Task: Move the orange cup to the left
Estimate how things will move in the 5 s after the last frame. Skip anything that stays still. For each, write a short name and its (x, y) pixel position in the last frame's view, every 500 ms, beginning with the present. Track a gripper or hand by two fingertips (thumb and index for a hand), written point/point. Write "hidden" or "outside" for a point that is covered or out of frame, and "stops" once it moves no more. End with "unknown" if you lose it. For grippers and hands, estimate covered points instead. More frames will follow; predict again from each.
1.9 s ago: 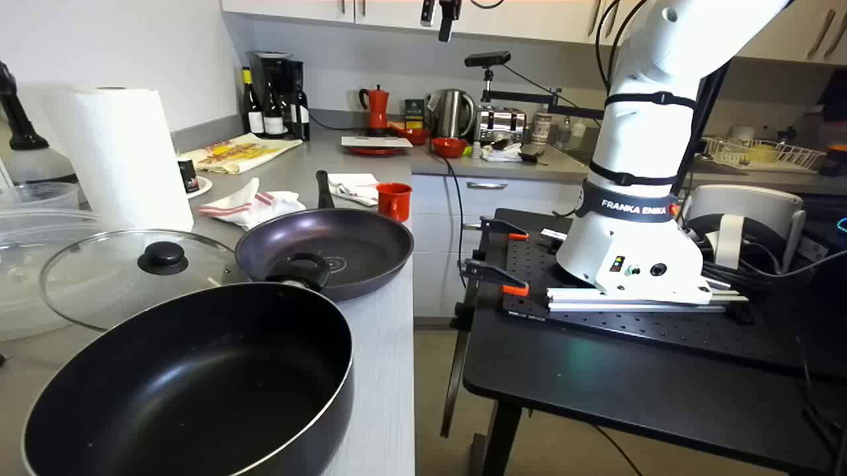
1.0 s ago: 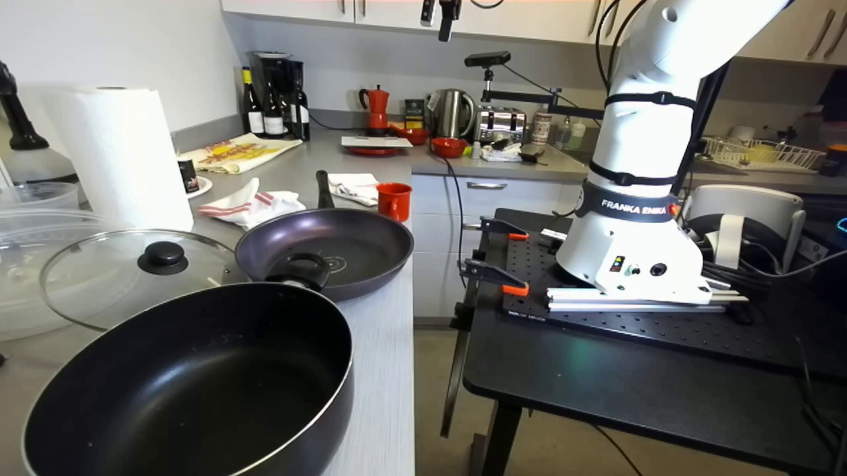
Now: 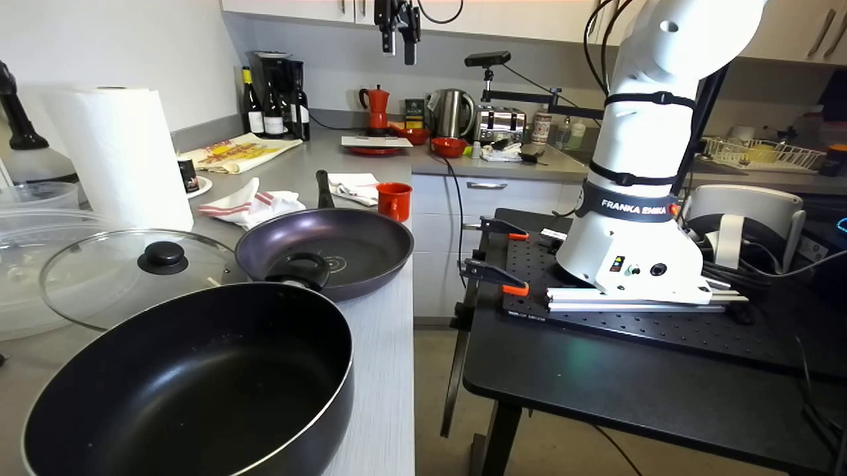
gripper: (410, 64)/(391, 58) (394, 92)/(367, 84) (383, 121)/(346, 112) (377, 149)/(331, 141) (387, 182)/(341, 177) (406, 197)/(361, 194) (409, 189)/(364, 186) (412, 188)/(368, 189) (410, 187)/(369, 190) (404, 190)/(364, 195) (396, 196)/(358, 200)

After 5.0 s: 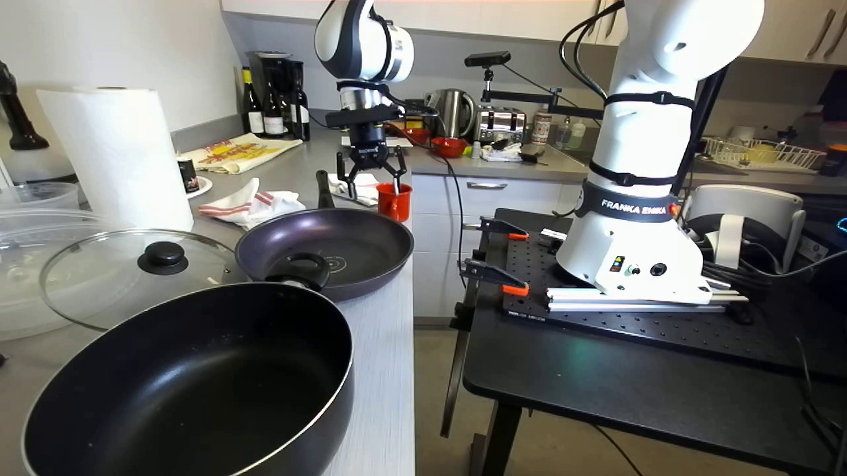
gripper: (396, 196)/(358, 200) (398, 202)/(361, 206) (402, 202)/(366, 207) (406, 206)/(371, 210) (409, 208)/(374, 212) (410, 206)/(376, 210) (411, 206)/(377, 209) (403, 211)/(387, 212) (396, 210)/(391, 210) (394, 209)/(388, 210) (393, 202)/(387, 203)

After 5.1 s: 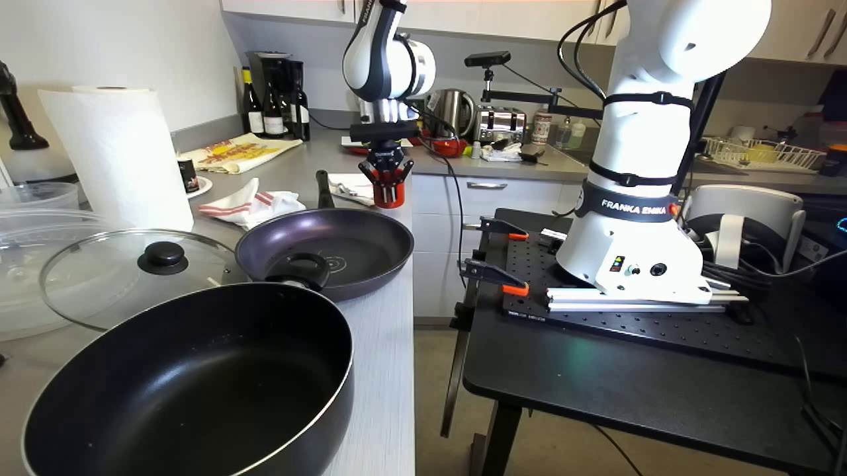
orange cup: (388, 186) (387, 172) (379, 151) (345, 125) (310, 100) (268, 76) (226, 55) (187, 44) (143, 48) (86, 47) (40, 62)
gripper: (393, 201)/(387, 201) (394, 186)/(388, 186) (386, 166)/(380, 166) (360, 142)/(354, 143) (323, 113)/(316, 114) (285, 93)/(277, 94) (254, 67)/(246, 69) (227, 58)/(220, 61) (197, 63)/(191, 67) (159, 60)/(153, 65) (121, 70)/(117, 76)

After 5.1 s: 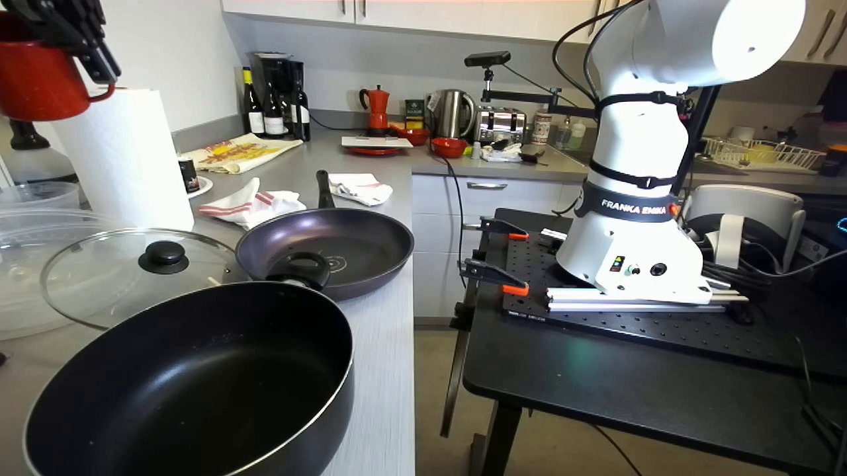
orange cup: (29, 67) (16, 105) (6, 143) (3, 168) (3, 174) (3, 169) (3, 167) (3, 167) (3, 166) (3, 162) (4, 169)
human hand: outside outside outside outside outside outside outside (802, 53)/(787, 69) (782, 68)/(770, 78) (760, 80)/(746, 89) (763, 82)/(747, 91)
gripper: (112, 75)/(109, 81) (76, 95)/(75, 102) (49, 115)/(52, 123) (32, 131)/(37, 140) (14, 134)/(20, 142) outside/(4, 153) (0, 135)/(7, 143) (0, 135)/(7, 143) (2, 134)/(10, 142) (17, 118)/(26, 124) (8, 121)/(19, 126)

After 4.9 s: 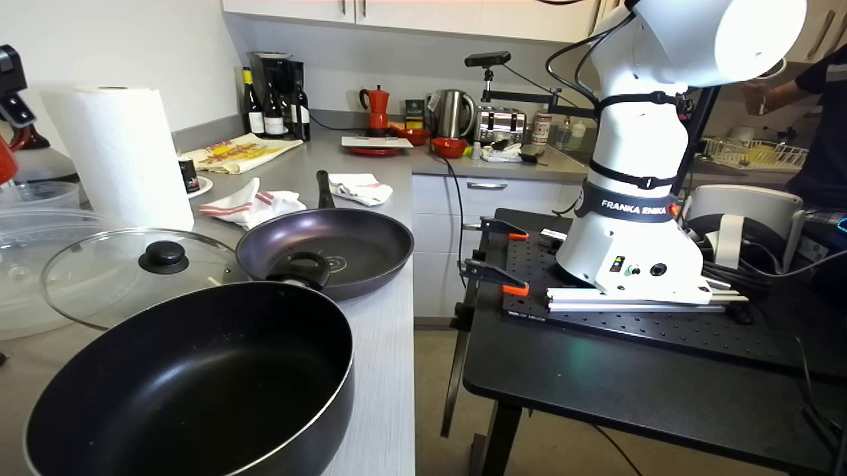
orange cup: (4, 159) (3, 198) (4, 236) (5, 270) (7, 300) (12, 322) (18, 339) (23, 358) (24, 372) (23, 383) (21, 393)
human hand: (760, 82)/(744, 90) (773, 82)/(757, 94) (785, 83)/(769, 96) (800, 85)/(782, 100) (810, 89)/(791, 105) (815, 94)/(796, 110) (817, 101)/(798, 117) (817, 107)/(798, 123) (819, 111)/(799, 127) stops
gripper: (16, 116)/(26, 121) outside/(9, 155) (2, 192)/(16, 194) (4, 224)/(19, 225) (17, 256)/(31, 257) (35, 283)/(49, 283) (50, 297)/(63, 297) (68, 313)/(81, 313) (78, 325)/(90, 325) (83, 334)/(95, 334) (77, 343)/(90, 342)

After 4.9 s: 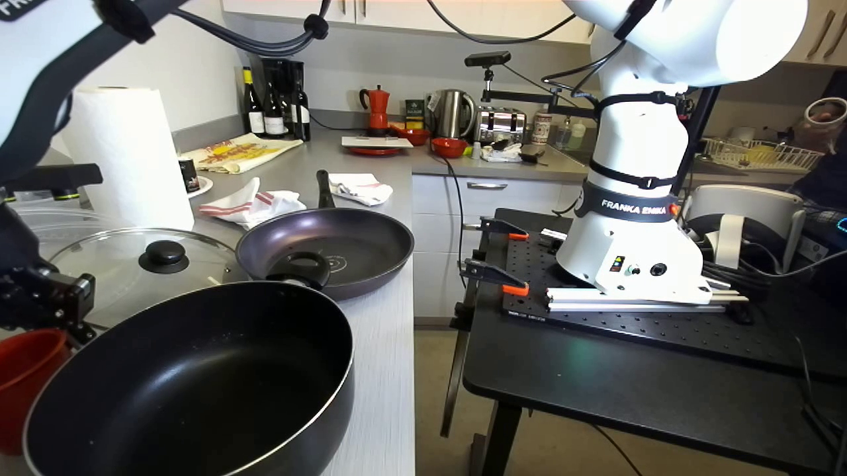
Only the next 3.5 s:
human hand: (823, 116)/(802, 131) (823, 116)/(802, 131) (823, 116)/(802, 131) (823, 112)/(802, 126) (821, 94)/(801, 109) (820, 77)/(800, 92) (817, 74)/(797, 90) (811, 91)/(791, 107)
gripper: (78, 342)/(91, 341) (70, 346)/(83, 345) (57, 346)/(92, 344) (26, 340)/(104, 335) (20, 336)/(101, 331) outside/(73, 313) outside/(31, 270) outside/(28, 248)

